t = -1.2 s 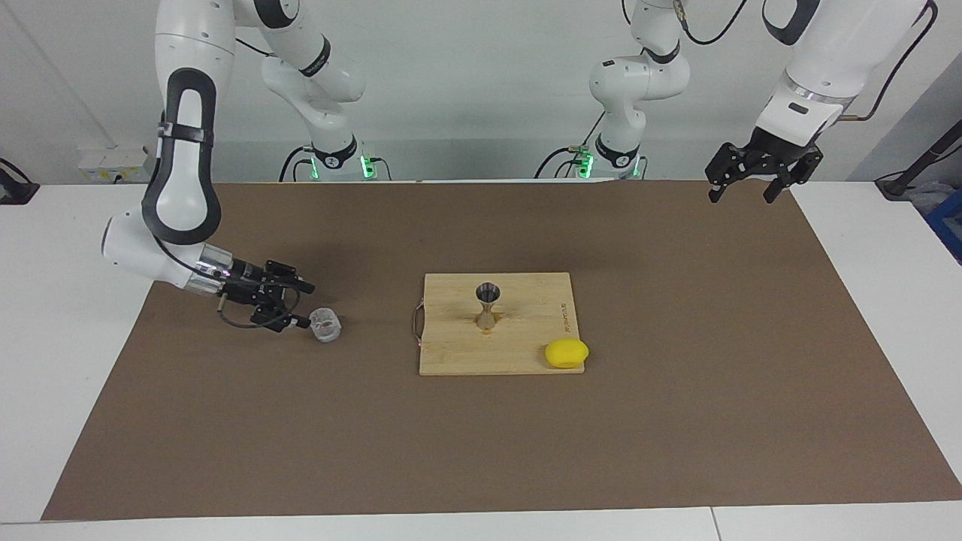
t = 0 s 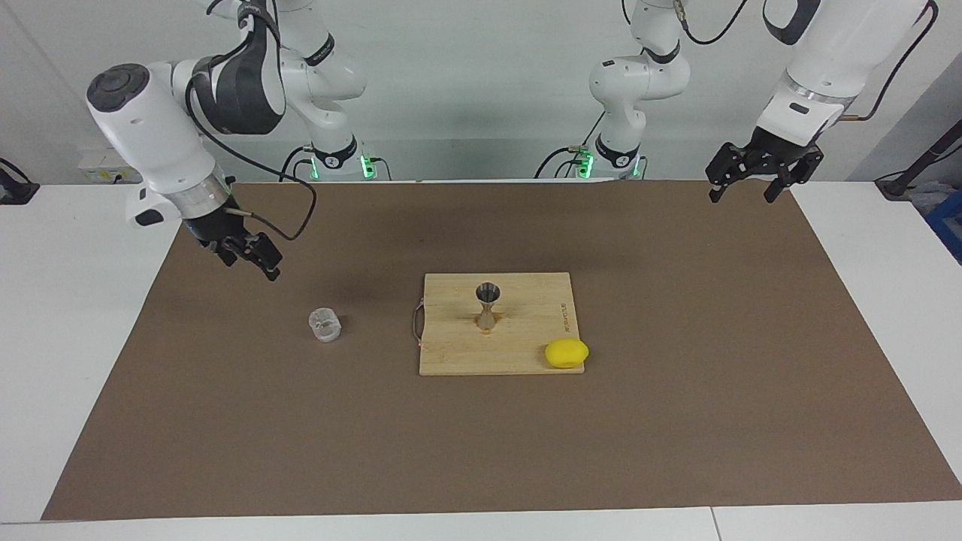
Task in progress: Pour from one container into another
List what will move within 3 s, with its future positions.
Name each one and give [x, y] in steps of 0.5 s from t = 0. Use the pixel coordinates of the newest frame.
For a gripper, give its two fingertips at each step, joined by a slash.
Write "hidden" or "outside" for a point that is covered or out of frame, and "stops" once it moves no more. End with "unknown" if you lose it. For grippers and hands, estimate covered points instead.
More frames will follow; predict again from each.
robot's right gripper: [235, 264]/[275, 277] [201, 216]/[252, 223] [189, 193]/[243, 198] [197, 183]/[251, 188] [193, 169]/[248, 174] stops

